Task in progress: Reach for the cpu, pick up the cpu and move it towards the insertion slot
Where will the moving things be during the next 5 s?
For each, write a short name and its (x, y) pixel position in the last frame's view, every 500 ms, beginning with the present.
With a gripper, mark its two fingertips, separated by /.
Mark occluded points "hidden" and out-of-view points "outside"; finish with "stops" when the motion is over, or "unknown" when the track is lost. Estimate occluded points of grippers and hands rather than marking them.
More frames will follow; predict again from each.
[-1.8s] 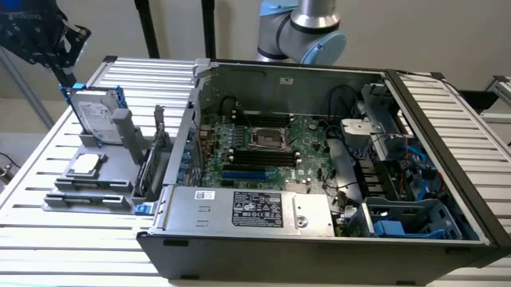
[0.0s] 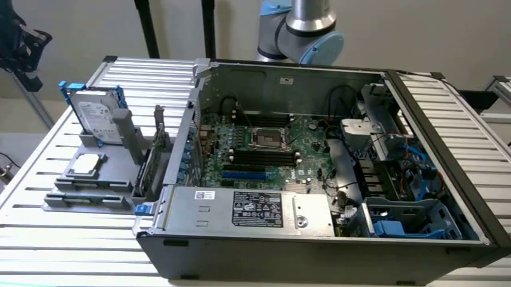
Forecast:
gripper: (37, 89)/(36, 89) (37, 89)/(36, 89) (43, 90)/(30, 89) (51, 90)/(27, 89) (59, 92)/(28, 91) (63, 97)/(32, 96) (65, 103)/(35, 102) (67, 109)/(37, 108) (72, 113)/(38, 112) (76, 118)/(43, 117) (79, 122)/(46, 121)

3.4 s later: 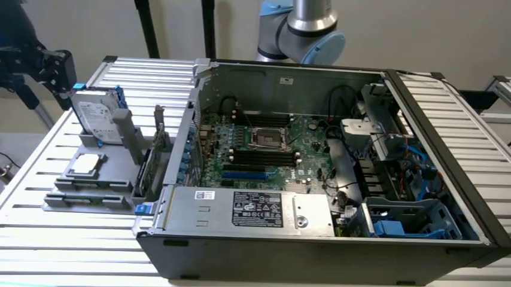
gripper: (67, 108)/(37, 107) (72, 112)/(37, 111) (75, 117)/(42, 116) (78, 121)/(45, 120) (80, 125)/(48, 124) (81, 129)/(49, 128) (82, 132)/(51, 131) (84, 136)/(53, 134) (85, 139)/(55, 138) (87, 142)/(57, 141) (89, 145)/(59, 144)

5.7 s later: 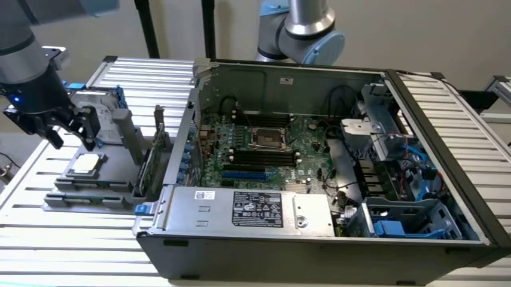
gripper: (90, 149)/(62, 147) (91, 150)/(63, 149) (94, 152)/(66, 151) (95, 155)/(68, 154) (96, 158)/(69, 157) (98, 160)/(71, 159) stops

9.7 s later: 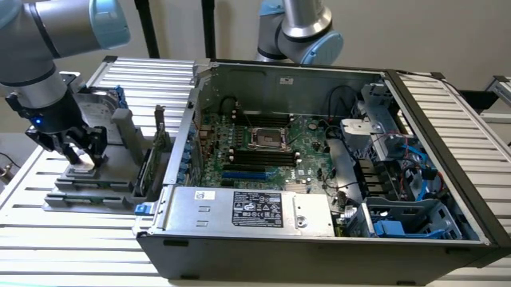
square silver cpu: (84, 163) (81, 158) (78, 153) (75, 149) (72, 144) (72, 136) (71, 128) (71, 120) (77, 112) (86, 105) (96, 99)
gripper: (97, 163)/(77, 162) (96, 162)/(75, 160) (94, 158)/(73, 157) (91, 153)/(69, 152) (86, 146)/(64, 145) (82, 138)/(59, 137) (80, 130)/(56, 129) (85, 121)/(60, 120) (92, 112)/(66, 110) (101, 105)/(75, 103) (112, 100)/(86, 98)

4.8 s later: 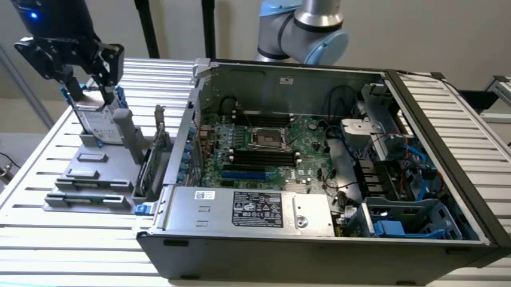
square silver cpu: (91, 101) (103, 97) (116, 92) (129, 89) (143, 87) (158, 85) (172, 86) (186, 86) (201, 86) (215, 87) (228, 88)
gripper: (108, 102)/(81, 100) (120, 97)/(93, 95) (132, 93)/(105, 90) (145, 90)/(118, 87) (159, 88)/(132, 85) (173, 87)/(146, 84) (187, 87)/(160, 84) (201, 87)/(174, 85) (215, 88)/(187, 85) (228, 88)/(201, 86) (242, 89)/(215, 87)

